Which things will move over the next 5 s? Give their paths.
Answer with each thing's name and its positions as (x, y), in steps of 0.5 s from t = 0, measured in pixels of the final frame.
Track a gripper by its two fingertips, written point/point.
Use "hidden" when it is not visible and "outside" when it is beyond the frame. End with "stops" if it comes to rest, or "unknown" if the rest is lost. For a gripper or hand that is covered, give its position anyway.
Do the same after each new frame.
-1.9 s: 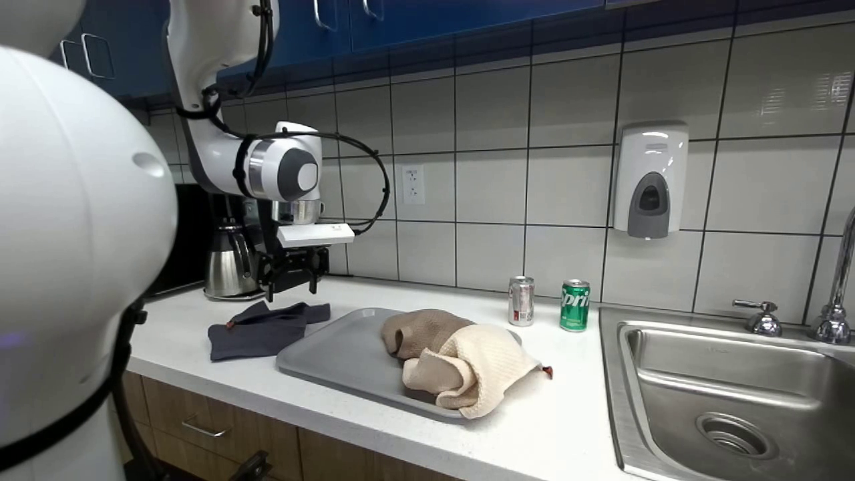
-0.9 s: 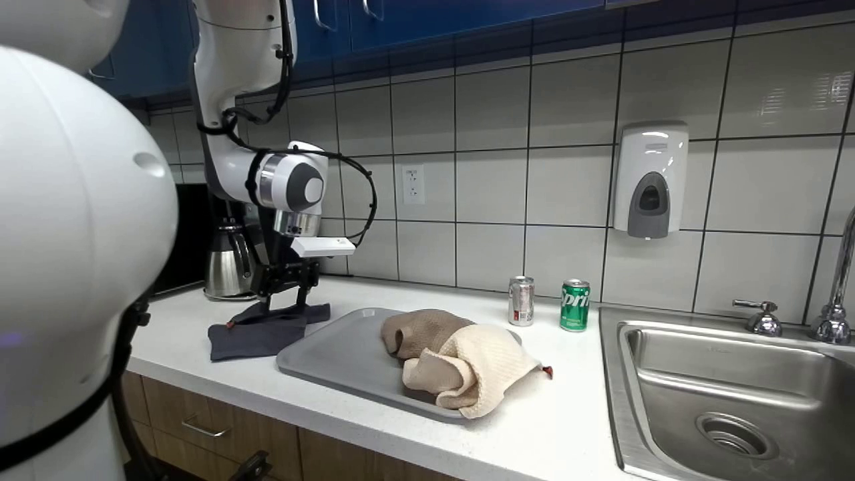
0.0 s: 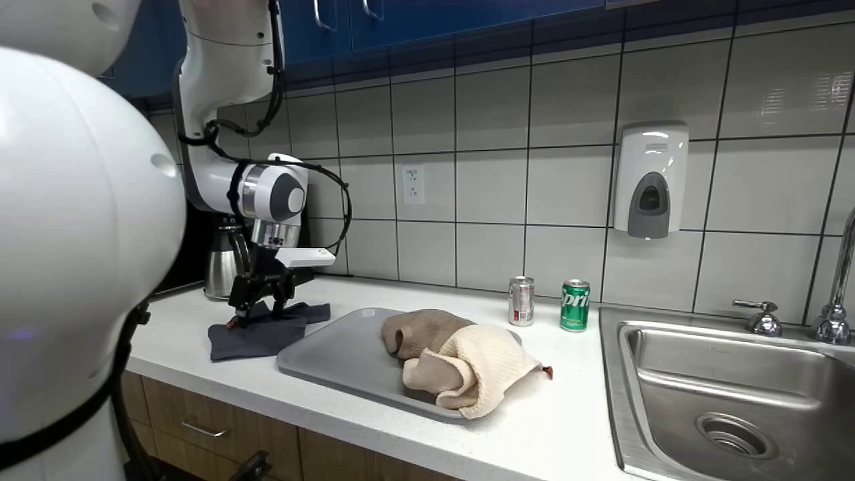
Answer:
dark blue cloth: (263, 331) (263, 331) (263, 331) (263, 331) (262, 331) (262, 331) (263, 330) (264, 328) (263, 326) (263, 322) (265, 311)
gripper: (275, 317)/(245, 326) (273, 323)/(244, 332) (274, 323)/(245, 332) (274, 323)/(245, 332) (272, 323)/(246, 334) (269, 323)/(246, 335) (266, 330)/(255, 336) (263, 329)/(262, 330) (258, 325)/(257, 326) (256, 314)/(255, 315) (261, 300)/(260, 301)

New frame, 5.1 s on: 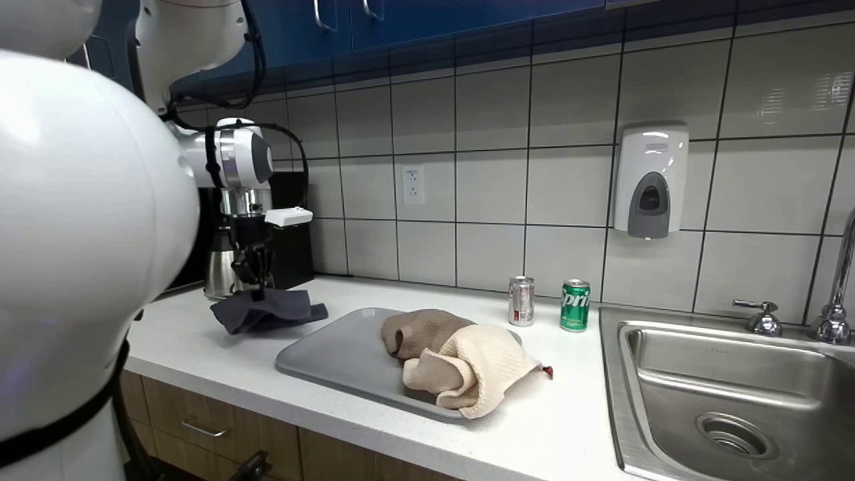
dark blue cloth: (266, 310) (265, 305) (265, 307) (274, 301) (284, 294) (292, 289) (298, 288) (310, 293) (331, 300) (357, 308) (371, 314)
gripper: (261, 298)/(260, 299) (261, 288)/(260, 289) (259, 288)/(258, 289) (264, 279)/(263, 279) (273, 266)/(272, 267) (282, 252)/(281, 253) (288, 252)/(286, 253) (301, 263)/(299, 264) (327, 277)/(326, 278) (358, 281)/(357, 282) (378, 288)/(376, 289)

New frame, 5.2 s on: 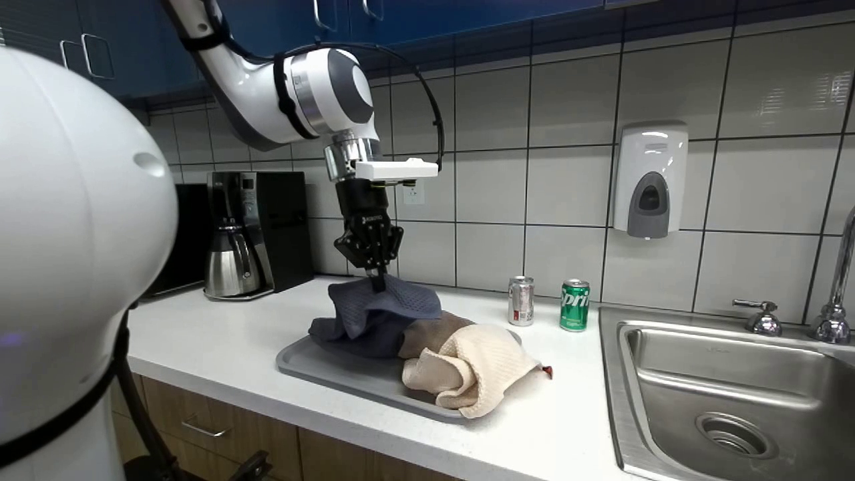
dark blue cloth: (375, 317) (376, 321) (377, 326) (378, 331) (374, 333) stops
gripper: (384, 289)/(382, 290) (389, 288)/(387, 289) (389, 295)/(387, 295) (388, 314)/(387, 315) (386, 316)/(384, 317) (374, 328)/(372, 329) (372, 322)/(364, 330) (365, 303)/(341, 321) (359, 292)/(326, 313) (350, 281)/(310, 304) (339, 272)/(293, 294)

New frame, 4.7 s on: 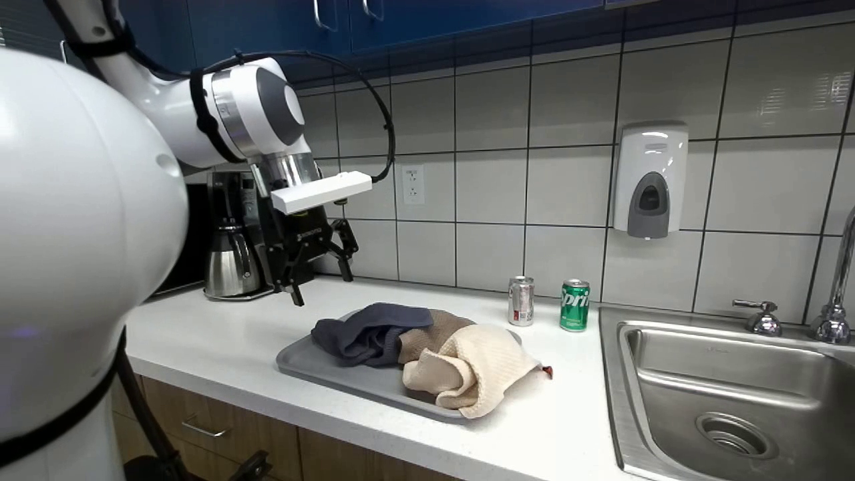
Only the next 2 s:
gripper: (346, 280)/(303, 303) (338, 265)/(290, 287) (343, 255)/(292, 276) (352, 252)/(300, 272) (357, 250)/(305, 270)

